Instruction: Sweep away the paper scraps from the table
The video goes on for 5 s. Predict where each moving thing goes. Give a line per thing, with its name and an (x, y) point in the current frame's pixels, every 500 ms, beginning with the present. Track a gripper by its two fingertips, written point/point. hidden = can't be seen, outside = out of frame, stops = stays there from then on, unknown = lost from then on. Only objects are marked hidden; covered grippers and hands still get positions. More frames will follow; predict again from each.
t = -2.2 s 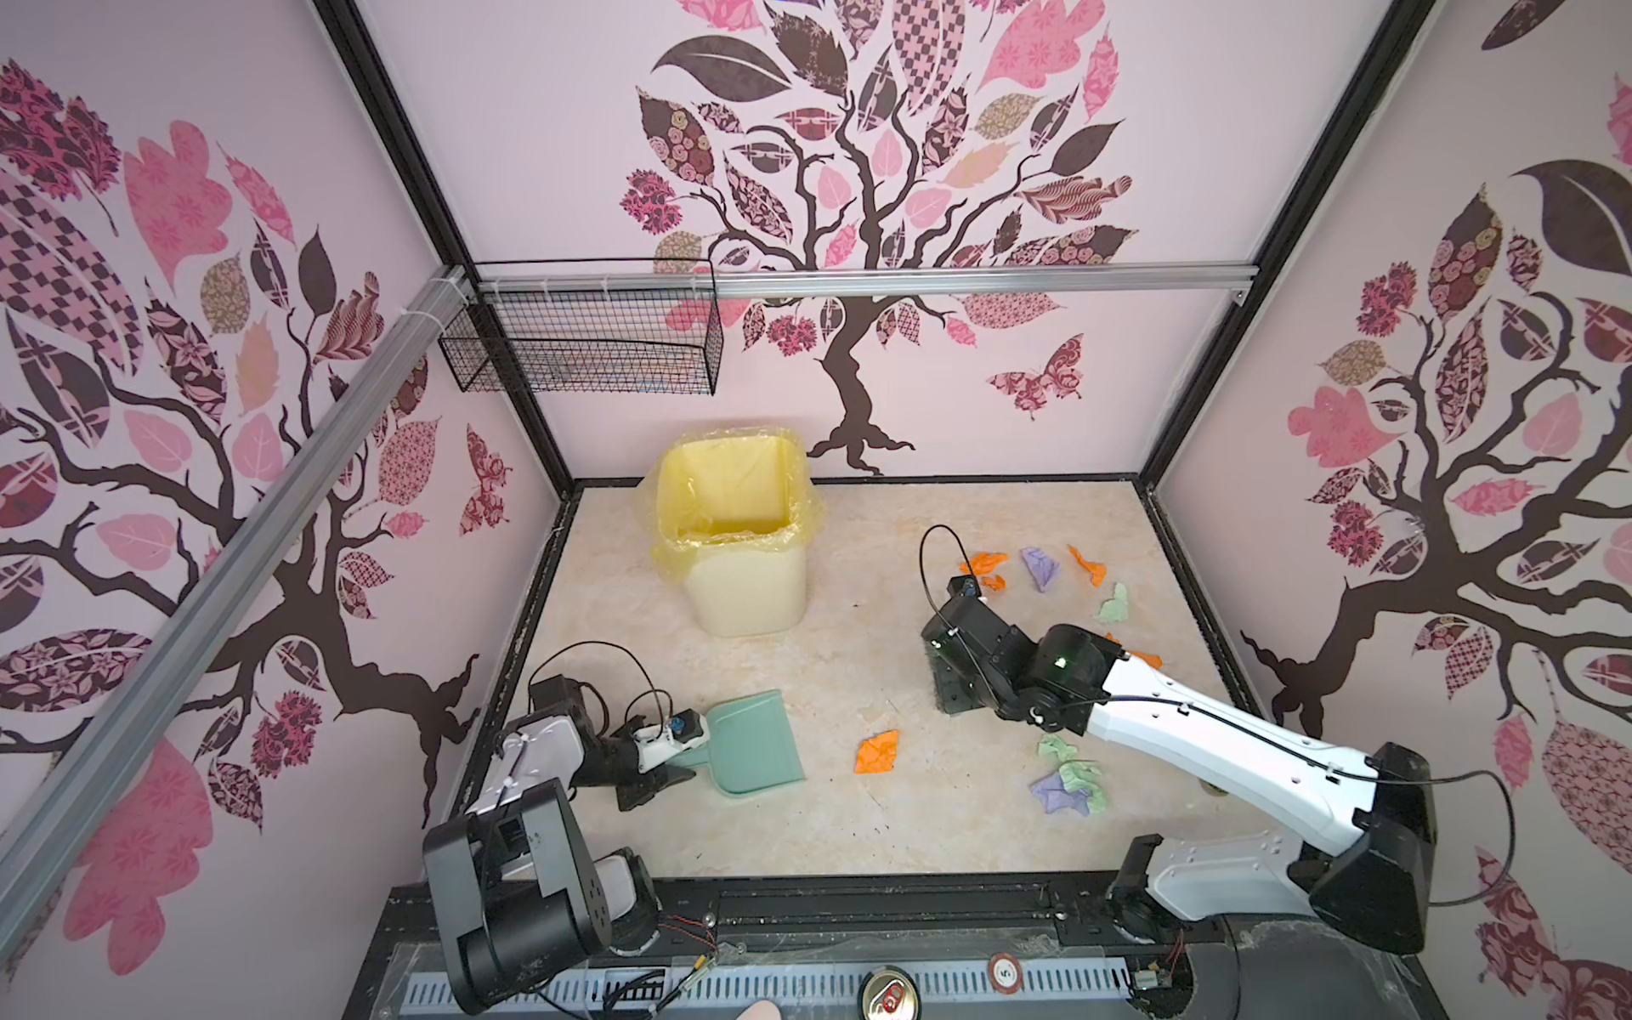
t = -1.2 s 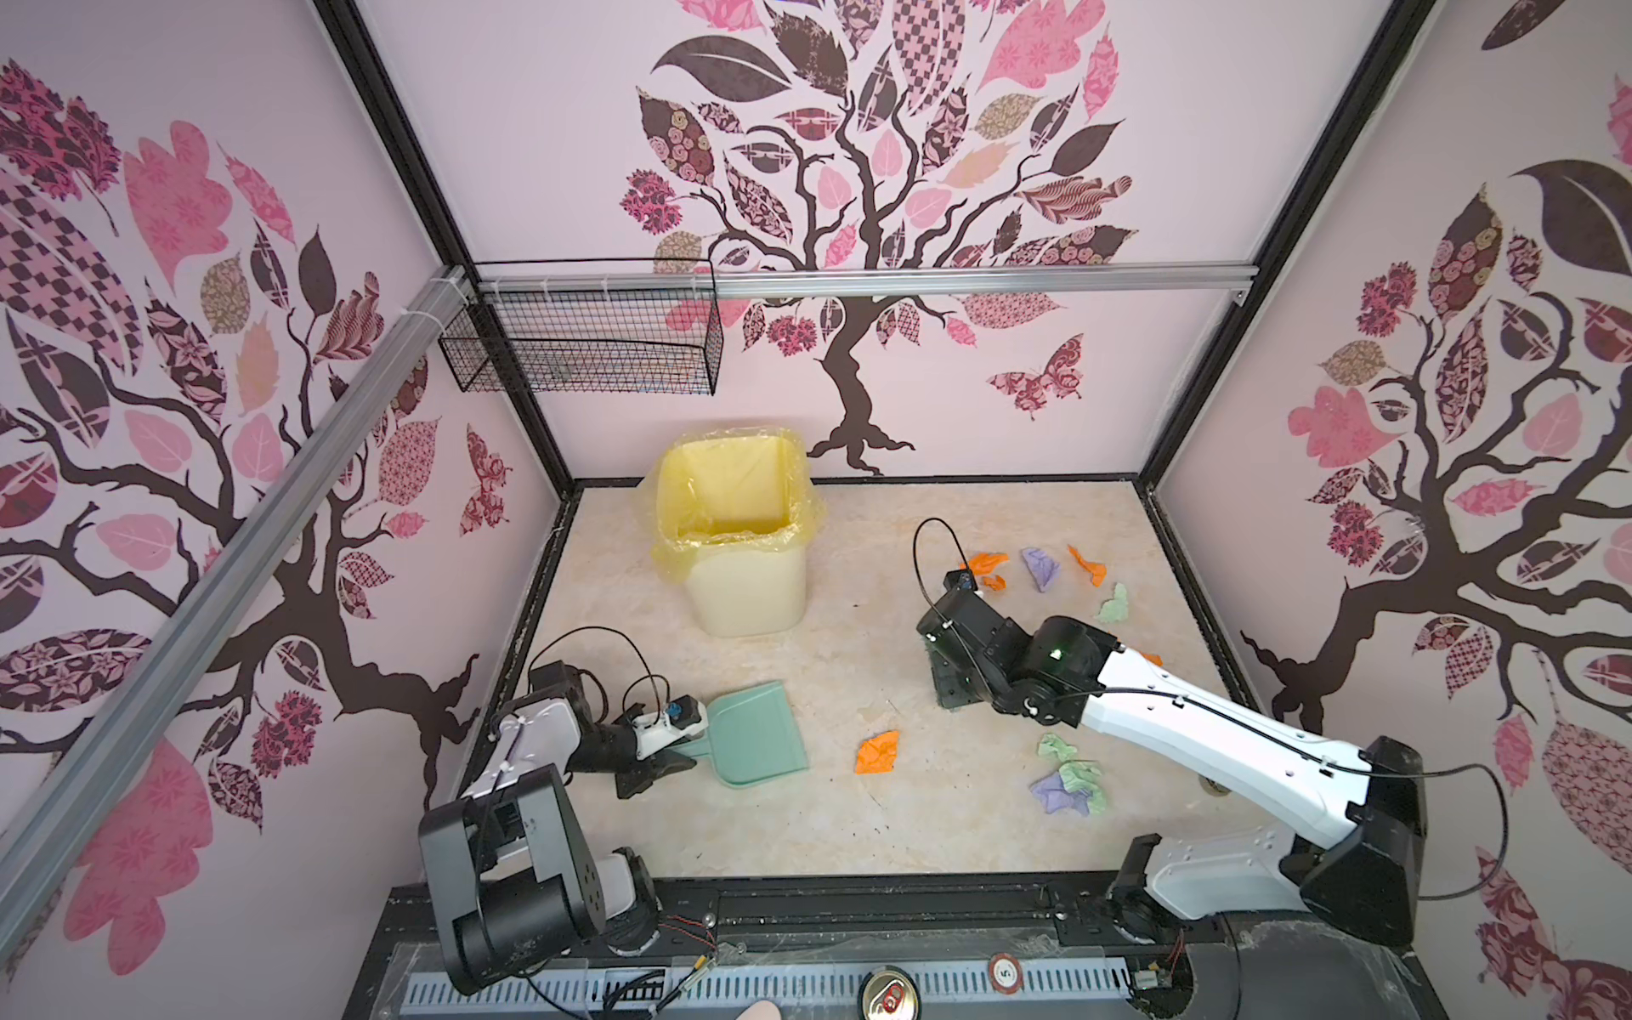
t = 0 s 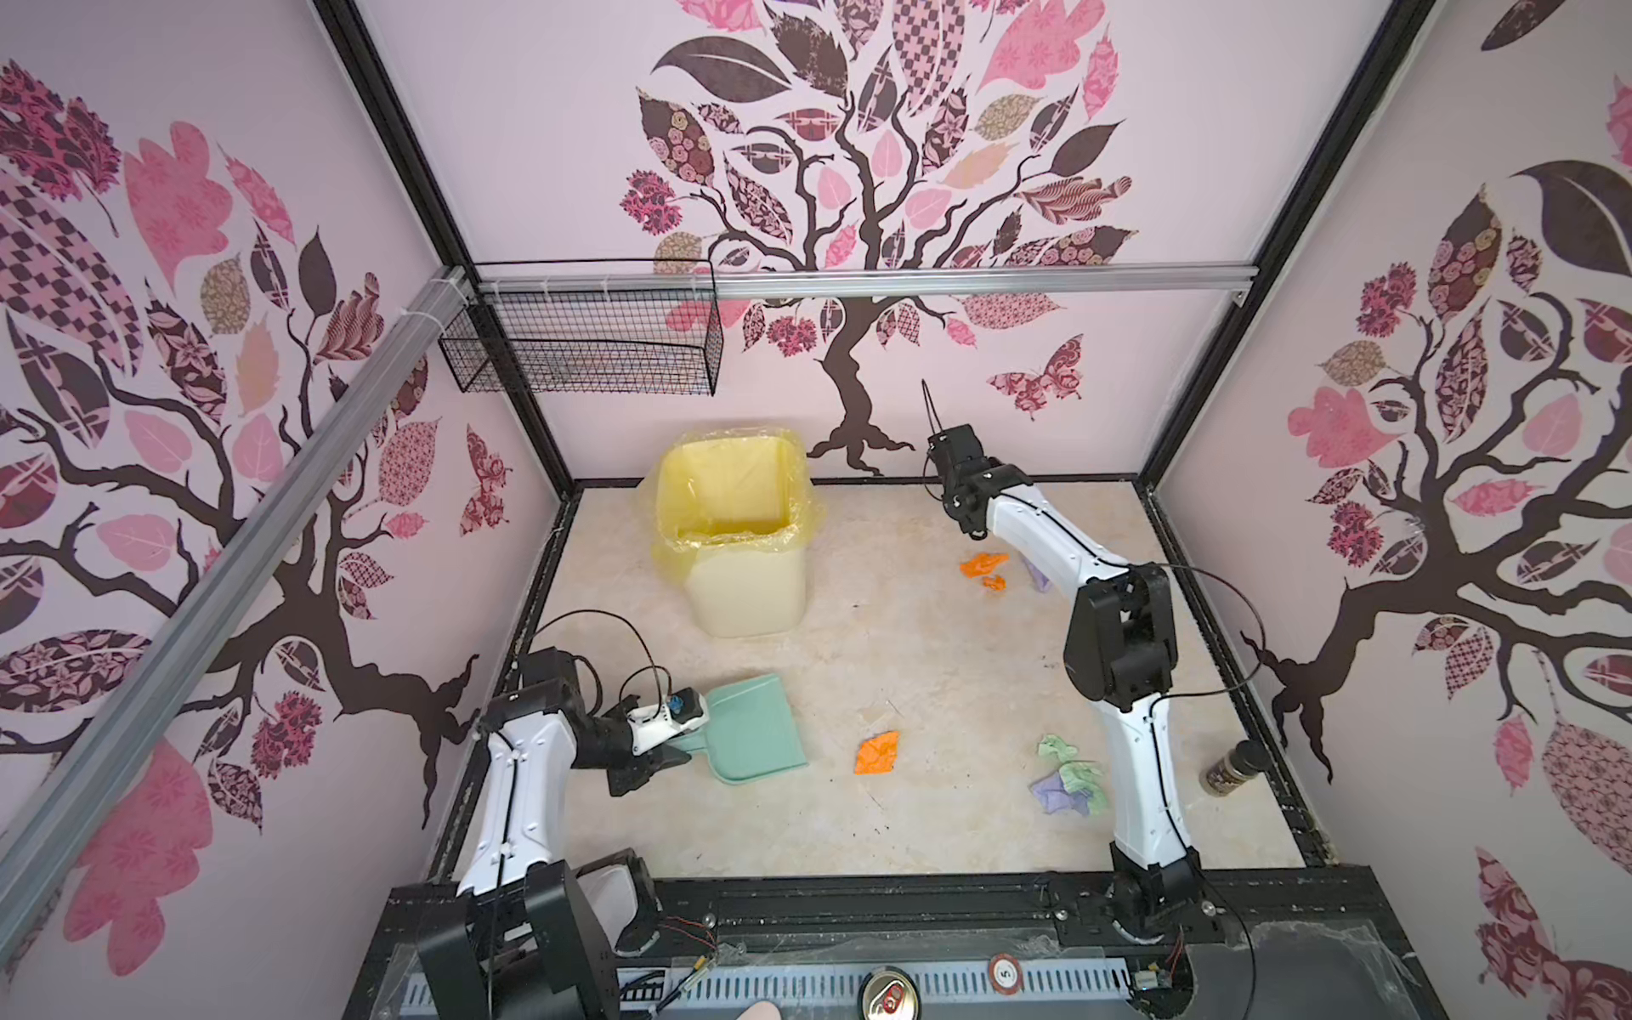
green dustpan: (747, 729) (747, 732) (750, 732) (755, 733) (760, 734) (768, 736) (786, 743) (802, 747) (815, 740) (824, 734) (826, 732)
green hand brush: (969, 518) (936, 594) (933, 663) (993, 596) (1040, 546) (994, 610) (942, 673) (915, 708) (901, 717) (878, 713) (918, 688)
orange crumpled paper scrap: (877, 752) (877, 752) (877, 752) (877, 752) (877, 752) (877, 752) (877, 752) (877, 752) (865, 751) (833, 745) (831, 745)
orange twisted paper scrap: (984, 564) hidden hidden hidden (928, 668) (928, 668) (928, 668) hidden (892, 738) (853, 729) (859, 729)
small orange paper scrap: (995, 584) hidden (977, 678) (970, 684) (964, 688) (964, 688) (960, 697) (942, 725) (909, 750) (885, 755) (887, 755)
purple paper scrap: (1038, 566) (1051, 571) (1053, 576) (1053, 576) (1050, 580) (1035, 597) hidden hidden hidden (832, 697) (836, 691)
thin orange paper scrap: hidden (1089, 566) (1089, 566) (1089, 569) (1083, 576) (1056, 599) hidden hidden hidden hidden (844, 722)
robot's left gripper: (681, 740)/(685, 757) (683, 743)/(686, 760) (685, 741)/(688, 758) (694, 743)/(696, 760) (699, 738)/(701, 755) (711, 737)/(712, 755) (727, 737)/(728, 755) (743, 747)/(744, 765) (756, 733)/(758, 749) (769, 727)/(772, 744) (770, 729)/(773, 745)
robot's right gripper: (998, 488)/(1001, 484) (962, 572)/(963, 568) (935, 639)/(938, 635) (1047, 520)/(1051, 517) (1073, 534)/(1077, 531) (1008, 583)/(1011, 580) (957, 651)/(959, 646) (920, 682)/(923, 678) (898, 704)/(902, 700) (873, 700)/(878, 697) (919, 666)/(924, 663)

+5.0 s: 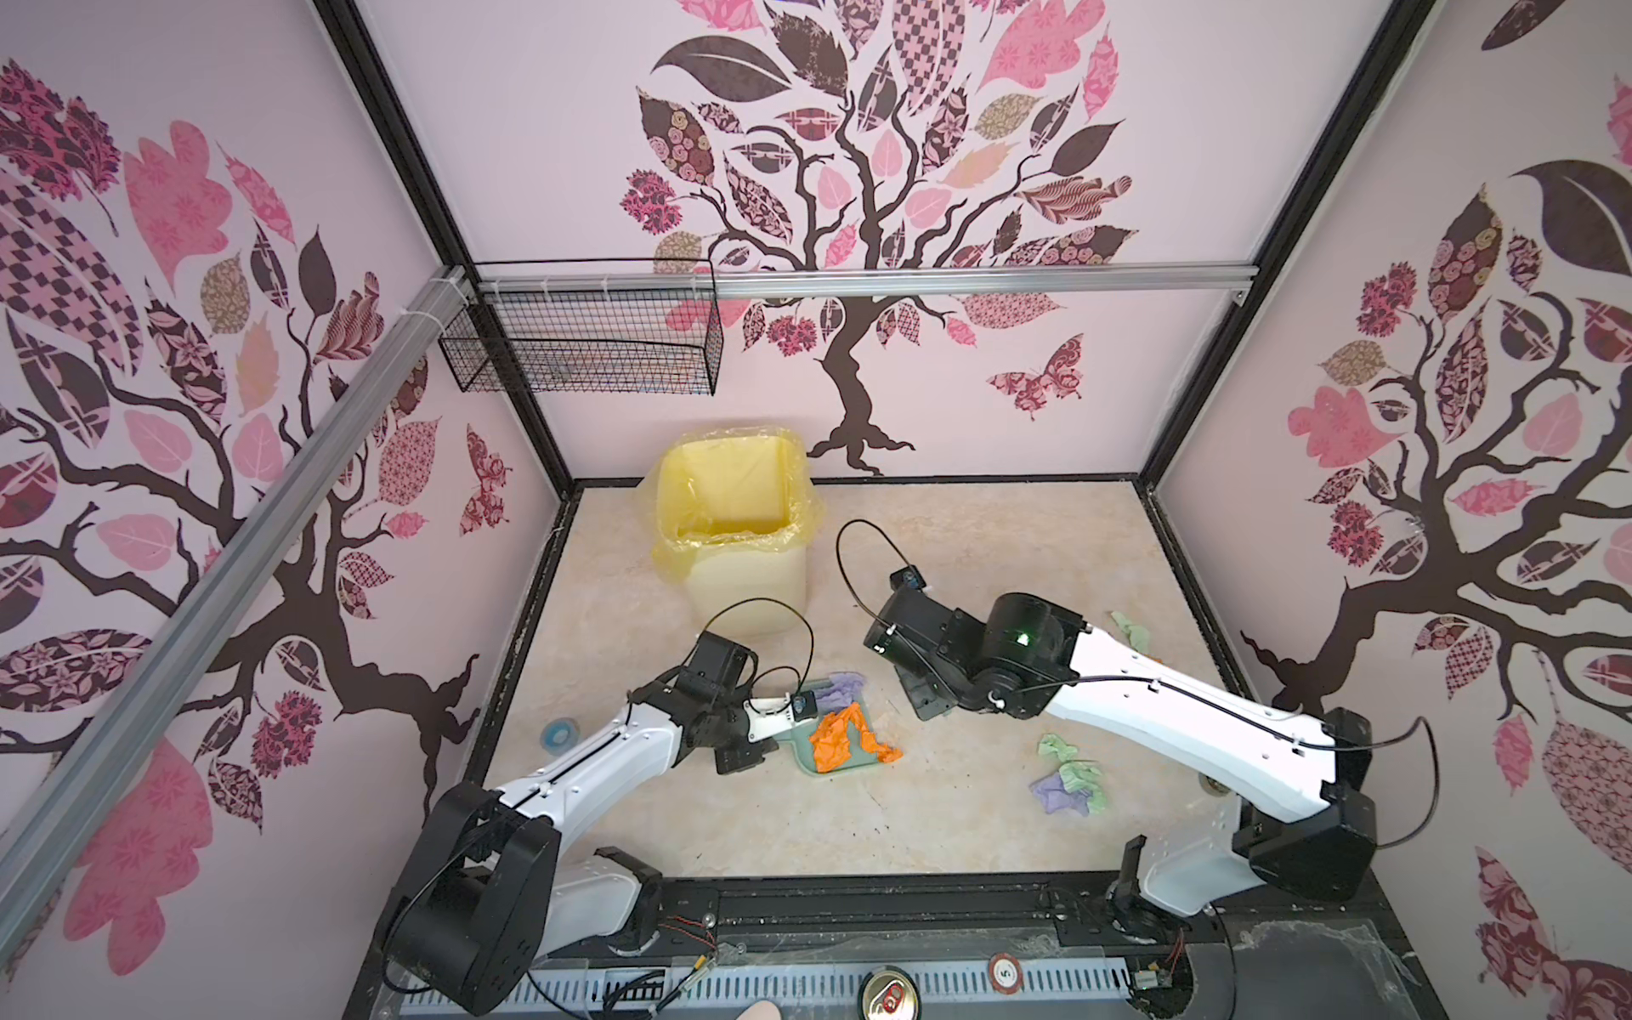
green hand brush: (921, 686) (1132, 645) (1125, 655) (1045, 694) (938, 714) (962, 710) (962, 723) (927, 736) (910, 713) (972, 706) (987, 710)
small orange paper scrap: (887, 755) (893, 768) (893, 768) (893, 768) (895, 768) (897, 769) (898, 769) (905, 774) (912, 776) (921, 765) (903, 750)
large orange paper scrap: hidden (1112, 673) (1107, 673) (1038, 709) (918, 742) (920, 733) (919, 738) (898, 748) (887, 734) (891, 717) (870, 702)
light green paper scrap: (1127, 630) hidden hidden hidden hidden hidden hidden hidden hidden (908, 691) (902, 689)
robot's right gripper: (928, 663)/(933, 660) (1130, 617)/(1135, 616) (1104, 629)/(1109, 627) (1021, 669)/(1026, 666) (924, 691)/(928, 688) (954, 664)/(959, 661) (970, 700)/(975, 697) (902, 712)/(907, 710) (905, 694)/(910, 692) (977, 672)/(983, 670) (991, 683)/(997, 682)

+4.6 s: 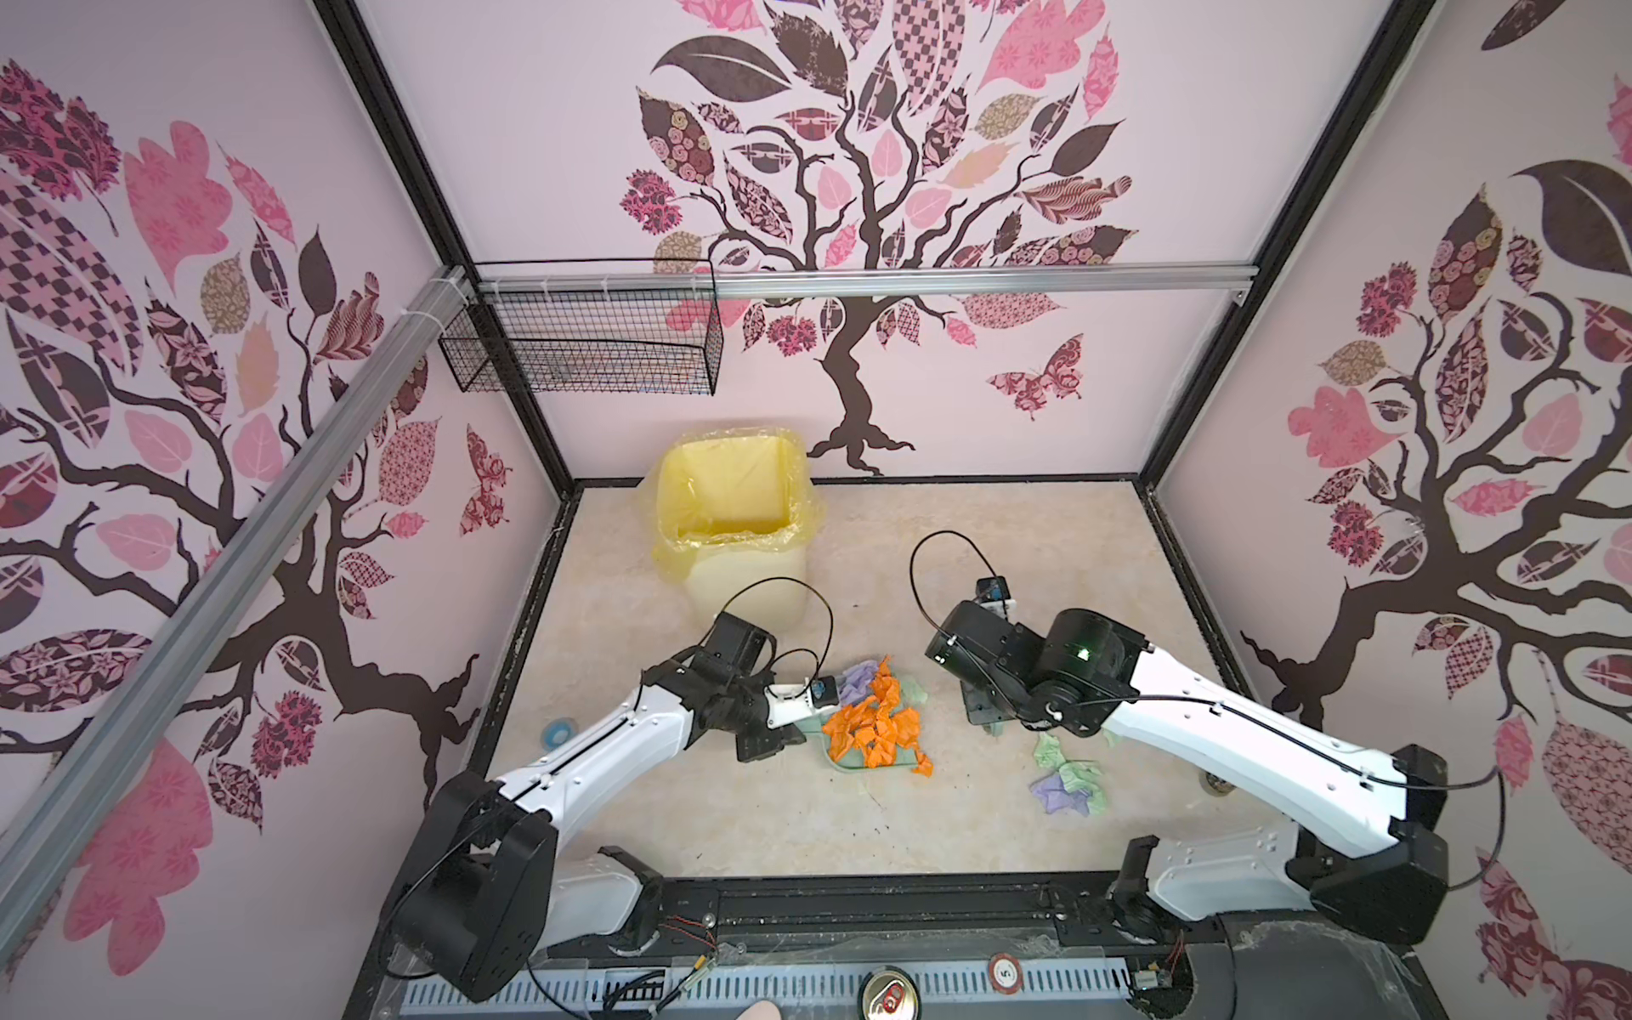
green dustpan: (852, 722) (831, 706) (793, 663) (773, 593) (761, 531) (742, 497) (722, 474) (702, 484) (684, 467) (683, 400) (733, 545)
green hand brush: (987, 706) (987, 711) (980, 711) (974, 716) (972, 724) (970, 728) (969, 729) (961, 723) (959, 722) (961, 716) (1029, 687)
orange crumpled paper scrap: (841, 732) (808, 722) (770, 674) (752, 606) (744, 546) (724, 511) (695, 485) (683, 488) hidden hidden hidden
orange twisted paper scrap: (870, 745) (844, 732) (806, 688) (788, 622) (779, 558) (757, 520) (728, 495) (710, 503) hidden hidden hidden
purple paper scrap: (854, 681) (824, 666) (787, 616) (768, 548) (757, 491) (732, 463) (700, 438) (713, 450) hidden (737, 530) (737, 530)
thin orange paper scrap: (862, 714) (831, 699) (791, 650) (772, 582) (763, 525) (741, 490) (713, 464) (705, 474) hidden hidden hidden
large orange paper scrap: (893, 714) (864, 699) (830, 651) (813, 583) (802, 522) (778, 486) (748, 465) (738, 481) (743, 505) hidden hidden
robot's left gripper: (798, 721)/(801, 738) (760, 707)/(762, 724) (709, 674)/(710, 693) (696, 585)/(698, 603) (688, 531)/(691, 548) (677, 494)/(682, 509) (639, 478)/(645, 493) (614, 479)/(618, 496) (621, 450)/(621, 468) (604, 401)/(606, 421) (644, 538)/(650, 560)
robot's right gripper: (988, 679)/(994, 678) (990, 683)/(996, 682) (979, 685)/(985, 684) (973, 690)/(979, 689) (971, 702)/(977, 701) (971, 706)/(977, 705) (970, 709)/(975, 707) (960, 703)/(965, 702) (958, 702)/(963, 700) (960, 699)/(965, 697) (1022, 641)/(1028, 640)

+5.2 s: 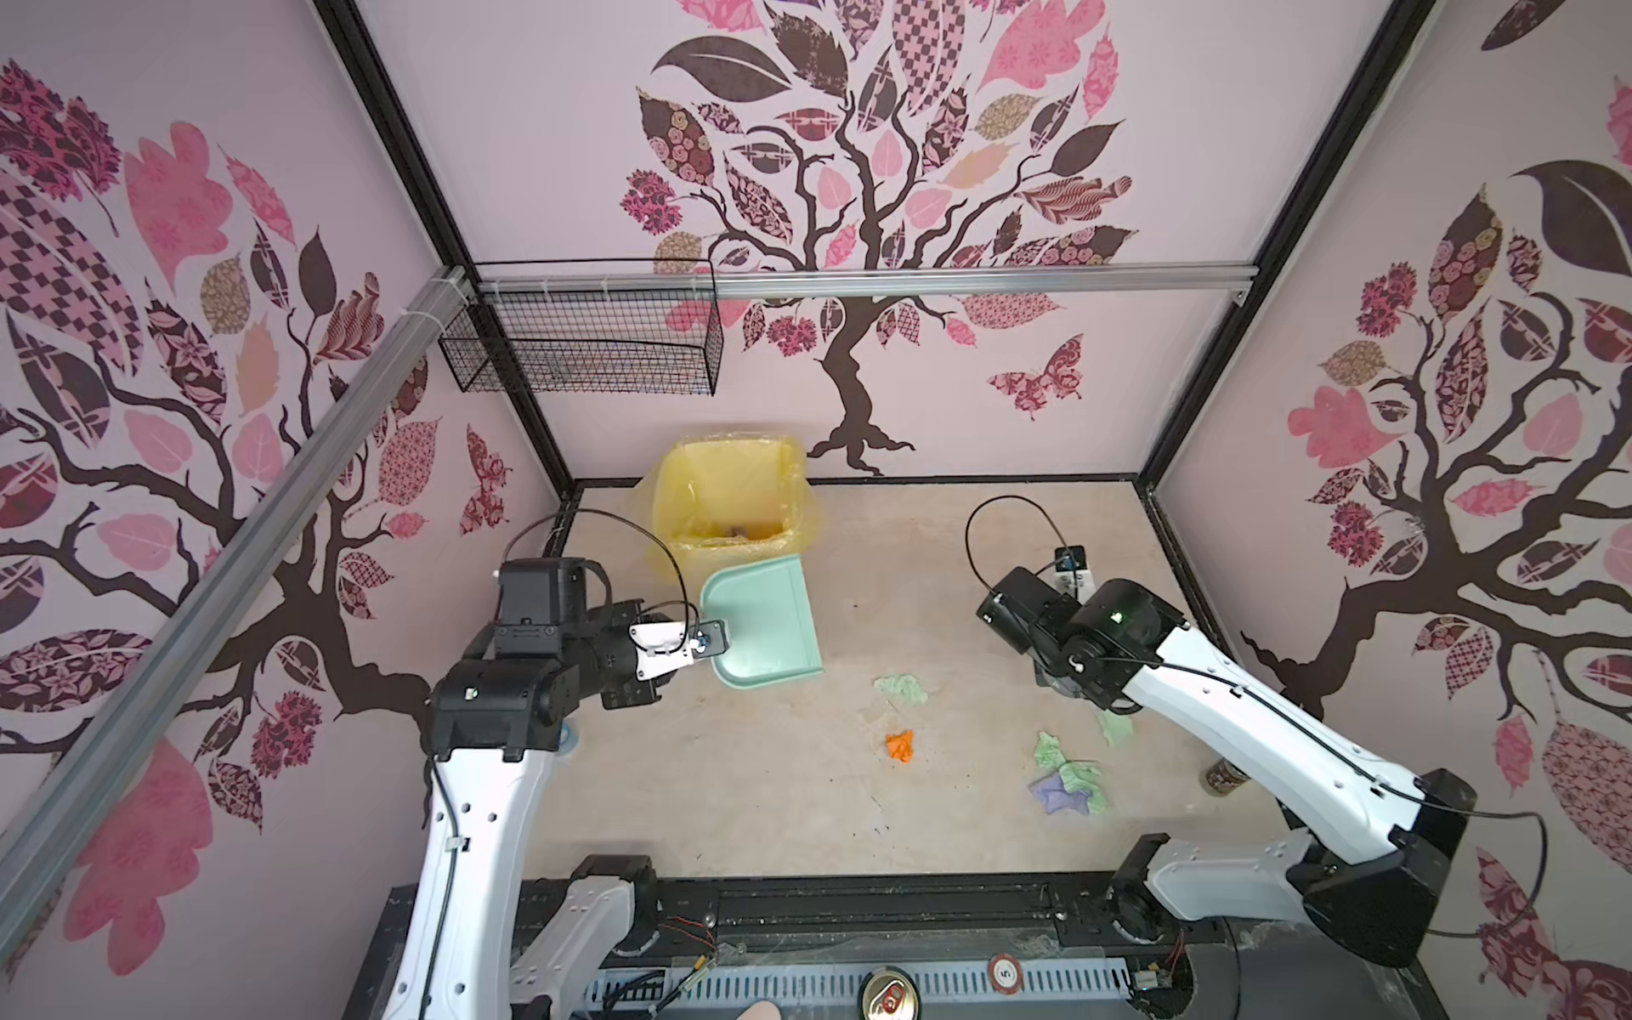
green dustpan: (757, 625) (766, 658) (775, 691) (775, 690) (776, 700) (784, 719) (803, 734) (815, 724) (834, 721) (845, 718) (849, 717)
green hand brush: (1063, 673) (1084, 710) (1105, 747) (1008, 725) (947, 692) (1026, 719) (1029, 767) (984, 749) (944, 732) (893, 717) (910, 698)
small orange paper scrap: (898, 747) (898, 747) (898, 747) (898, 747) (898, 747) (898, 747) (898, 747) (895, 746) (879, 742) (849, 740) (838, 738)
small light green paper scrap: (1114, 724) hidden hidden hidden (920, 710) (918, 714) (918, 715) (915, 718) (897, 721) (868, 718) (864, 709)
long light green paper scrap: (1074, 770) (1072, 770) (1071, 770) (1000, 760) (959, 758) (951, 752) (949, 751) (933, 745) (906, 736) (869, 731) (856, 728)
purple paper scrap: (1058, 793) (1058, 793) (1058, 793) (998, 789) (987, 782) (979, 770) (975, 768) (963, 764) (930, 750) (889, 741) (874, 734)
robot's left gripper: (679, 626)/(683, 647) (701, 705)/(703, 723) (706, 698)/(708, 716) (707, 694)/(710, 712) (708, 705)/(711, 723) (719, 725)/(721, 743) (741, 731)/(742, 748) (752, 721)/(753, 737) (775, 715)/(775, 731) (788, 711)/(788, 727) (791, 712)/(792, 727)
robot's right gripper: (1081, 643)/(1087, 643) (1107, 682)/(1113, 681) (1072, 724)/(1078, 722) (979, 701)/(984, 700) (936, 659)/(942, 658) (1035, 696)/(1041, 695) (1015, 738)/(1020, 737) (975, 720)/(980, 719) (941, 701)/(946, 700) (887, 693)/(892, 691) (893, 676)/(899, 674)

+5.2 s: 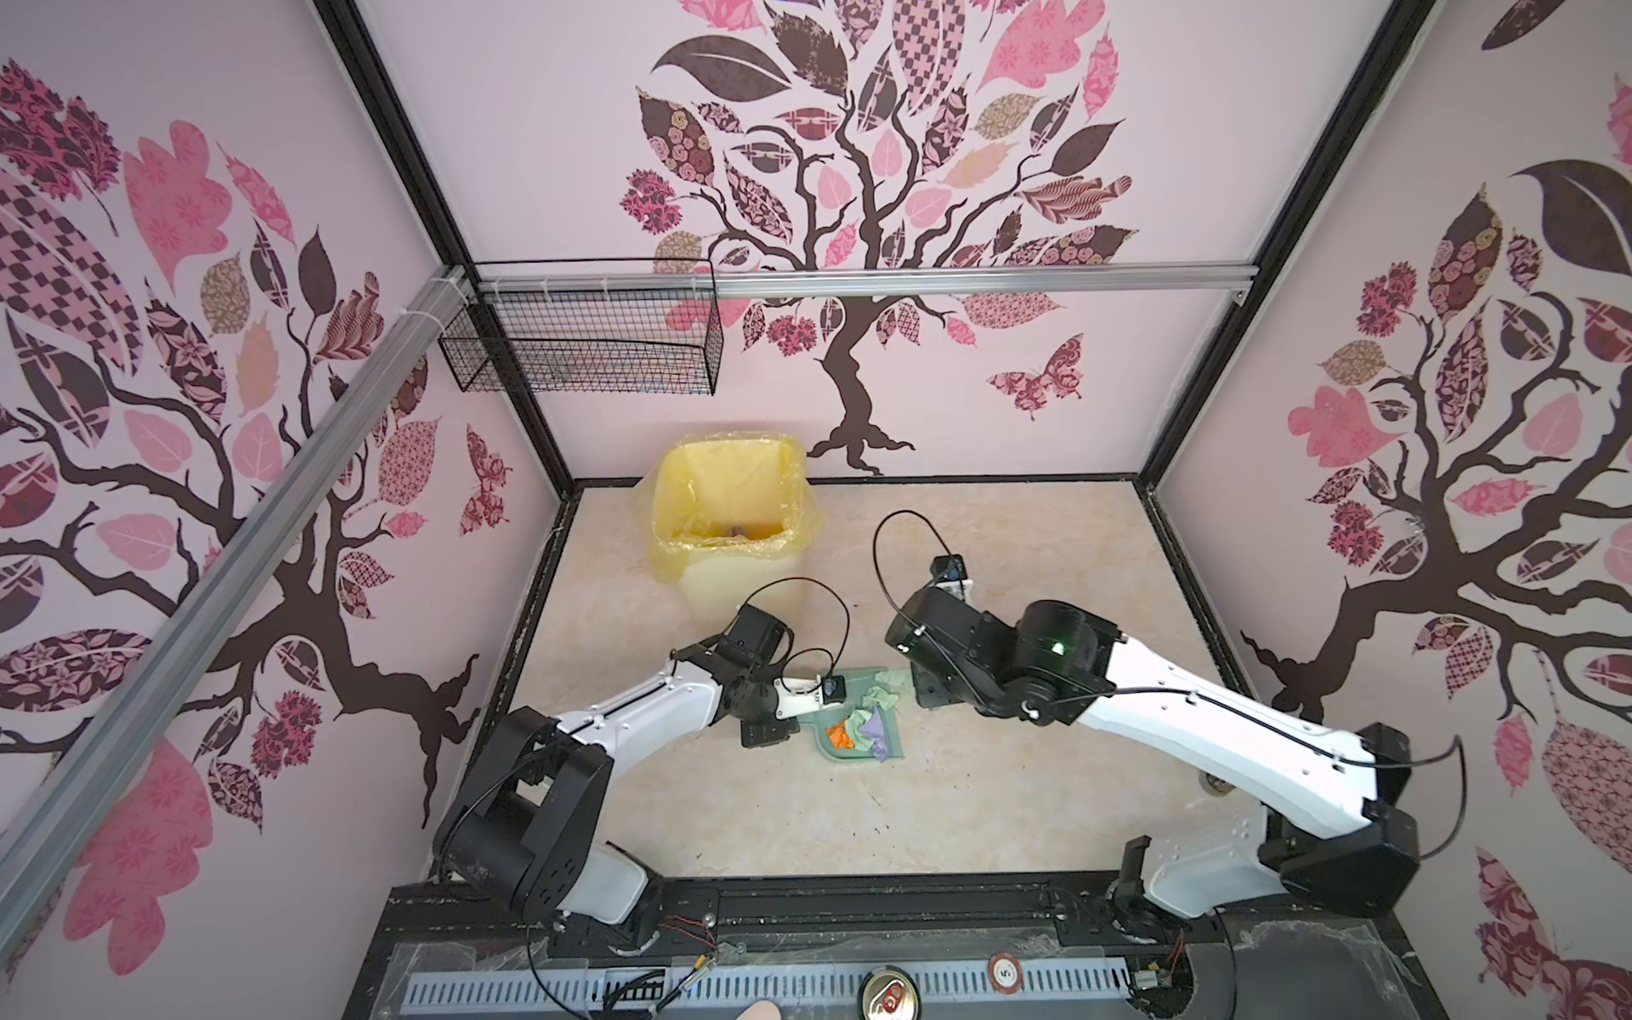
green dustpan: (849, 717) (845, 719) (818, 679) (768, 597) (747, 558) (727, 503) (702, 480) (692, 459) (695, 412) (714, 494) (746, 680)
green hand brush: (936, 688) (996, 705) (1006, 713) (994, 710) (988, 717) (987, 724) (980, 722) (973, 717) (972, 717) (976, 715) (975, 683)
small orange paper scrap: (839, 737) (833, 743) (799, 715) (746, 635) (724, 595) (707, 535) (688, 509) (720, 502) (738, 518) (737, 533) (737, 533)
small light green paper scrap: (870, 704) (872, 704) (844, 662) (796, 583) (773, 550) (752, 503) (734, 496) (750, 521) (760, 530) stops
long light green paper scrap: (857, 727) (853, 729) (818, 697) (768, 619) (747, 579) (730, 523) (714, 506) (741, 523) (757, 530) stops
robot's left gripper: (793, 711)/(794, 727) (790, 712)/(791, 729) (746, 677)/(748, 695) (684, 605)/(686, 624) (667, 559)/(668, 577) (649, 489)/(653, 506) (624, 471)/(627, 488) (624, 428)/(622, 446) (624, 393)/(622, 411) (609, 428)/(612, 451) (672, 707)/(674, 727)
robot's right gripper: (931, 657)/(938, 656) (1015, 678)/(1021, 678) (1013, 689)/(1019, 689) (996, 682)/(1001, 682) (990, 689)/(996, 688) (989, 698)/(995, 698) (982, 699)/(988, 698) (971, 694)/(977, 693) (971, 694)/(977, 693) (975, 695)/(980, 694) (990, 650)/(995, 649)

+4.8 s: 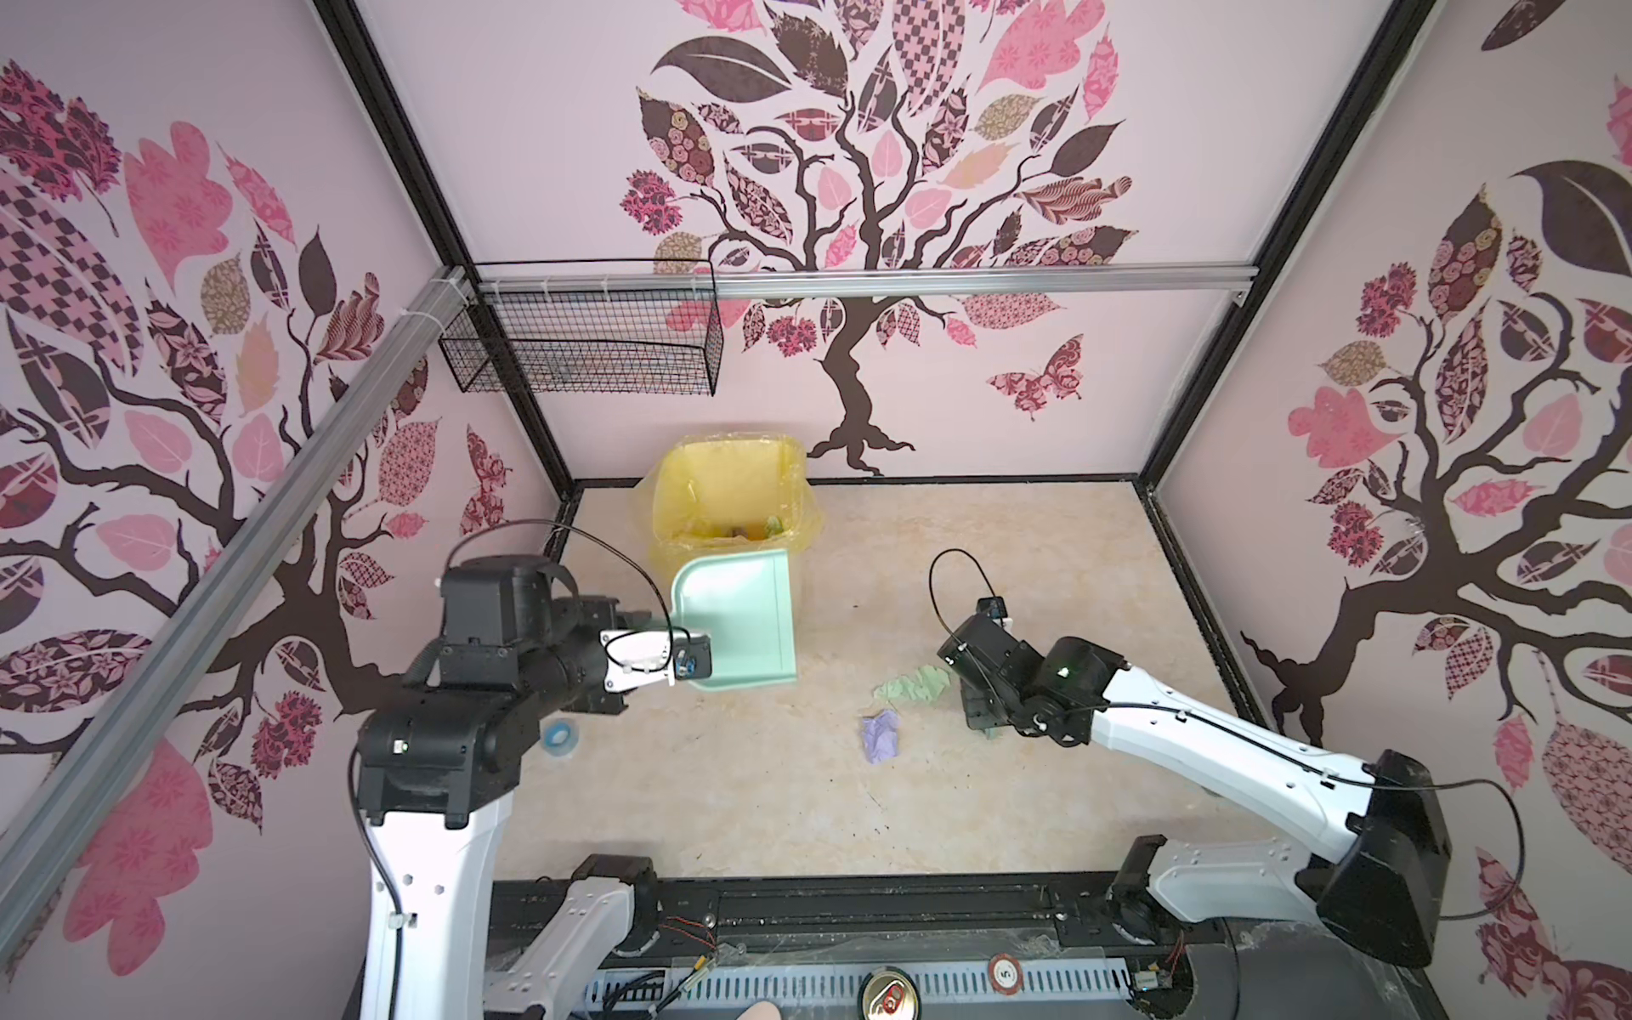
green dustpan: (732, 622) (762, 747) (791, 757) (802, 732) (813, 725) (823, 727) (826, 727) (823, 723) (814, 707) (780, 639) (760, 551)
green hand brush: (982, 714) (966, 648) (987, 650) (966, 669) (921, 684) (866, 695) (862, 658) (935, 670) (978, 685) (983, 696) (987, 704)
light green paper scrap: (913, 686) (913, 686) (913, 686) (909, 688) (881, 696) (839, 706) (836, 706) (833, 703) (822, 687) (787, 628) (762, 541)
purple paper scrap: (877, 737) (877, 737) (877, 737) (877, 737) (870, 739) (855, 742) (854, 742) (859, 741) (847, 727) (815, 663) (798, 571)
robot's left gripper: (646, 612)/(647, 633) (690, 751)/(691, 770) (726, 757)/(727, 774) (741, 733)/(744, 749) (749, 736)/(752, 752) (756, 733)/(759, 749) (763, 733)/(765, 749) (765, 732)/(768, 748) (741, 712)/(743, 731) (696, 643)/(698, 663) (675, 550)/(678, 568)
robot's right gripper: (986, 688)/(991, 687) (980, 618)/(985, 616) (977, 625)/(981, 623) (954, 648)/(959, 645) (901, 665)/(905, 662) (858, 685)/(863, 682) (865, 652)/(870, 650) (939, 649)/(945, 647) (980, 669)/(985, 668) stops

